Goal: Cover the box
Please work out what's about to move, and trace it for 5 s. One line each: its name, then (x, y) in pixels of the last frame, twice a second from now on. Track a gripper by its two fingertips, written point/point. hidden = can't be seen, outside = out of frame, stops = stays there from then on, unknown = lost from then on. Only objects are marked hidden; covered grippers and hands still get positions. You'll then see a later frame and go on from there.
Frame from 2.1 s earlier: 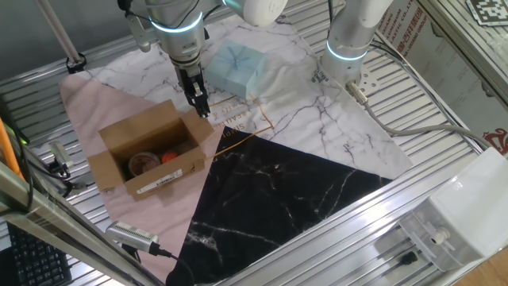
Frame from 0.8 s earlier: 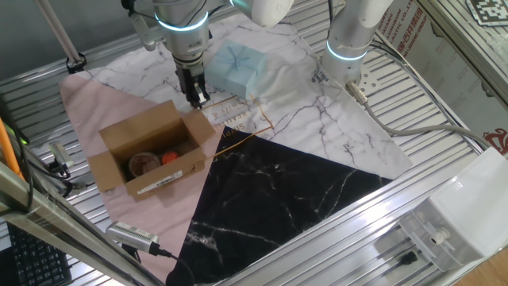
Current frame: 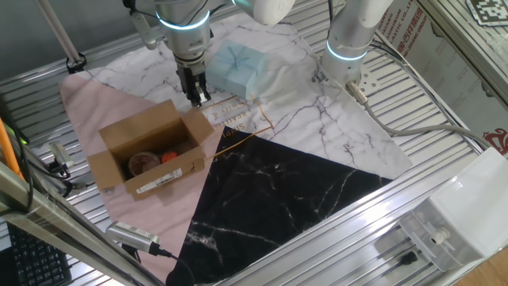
gripper: (196, 107)/(196, 107) (199, 104)/(199, 104) (203, 103)/(203, 103) (208, 108)/(208, 108) (208, 110)/(208, 110) (208, 112)/(208, 112) (208, 114)/(208, 114) (208, 114)/(208, 114) (206, 115)/(206, 115) (207, 115)/(207, 115) (203, 116)/(203, 116)

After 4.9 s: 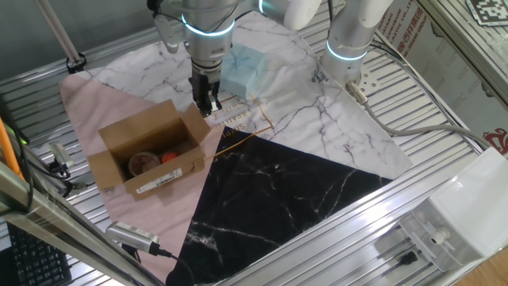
gripper: (204, 116)/(204, 116) (202, 116)/(202, 116) (198, 118)/(198, 118) (198, 117)/(198, 117) (196, 118)/(196, 118) (192, 121)/(192, 121) (191, 121)/(191, 121) (189, 122)/(189, 122) (187, 124)/(187, 124) (186, 125)/(186, 125) (183, 127)/(183, 127)

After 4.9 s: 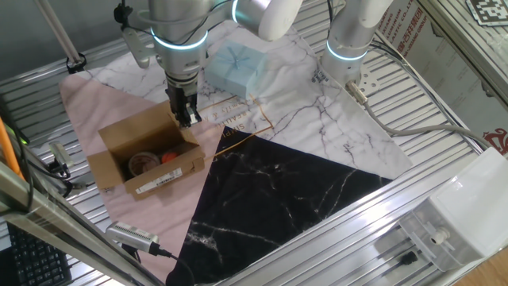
gripper: (184, 127)/(184, 127) (183, 128)/(183, 128) (182, 129)/(182, 129) (180, 131)/(180, 131) (179, 132)/(179, 132) (179, 134)/(179, 134) (178, 135)/(178, 135) (178, 136)/(178, 136) (179, 134)/(179, 134) (180, 130)/(180, 130) (181, 130)/(181, 130)

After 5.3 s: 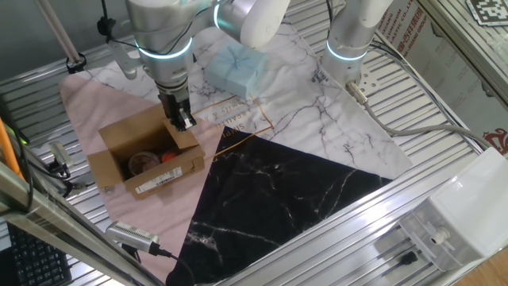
gripper: (180, 130)/(180, 130) (178, 132)/(178, 132) (171, 134)/(171, 134) (162, 138)/(162, 138) (155, 139)/(155, 139) (149, 142)/(149, 142) (145, 145)/(145, 145) stops

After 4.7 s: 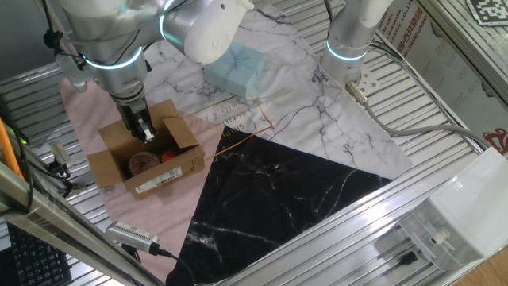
gripper: (145, 142)/(145, 142) (144, 142)/(144, 142) (144, 142)/(144, 142) (143, 143)/(143, 143) (144, 142)/(144, 142) (143, 143)/(143, 143) (138, 145)/(138, 145) (132, 149)/(132, 149) (127, 151)/(127, 151) (122, 153)/(122, 153) (116, 158)/(116, 158)

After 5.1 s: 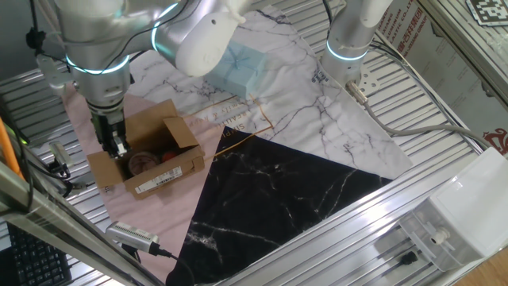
gripper: (115, 158)/(115, 158) (111, 161)/(111, 161) (107, 165)/(107, 165) (103, 167)/(103, 167) (98, 171)/(98, 171) (93, 173)/(93, 173) stops

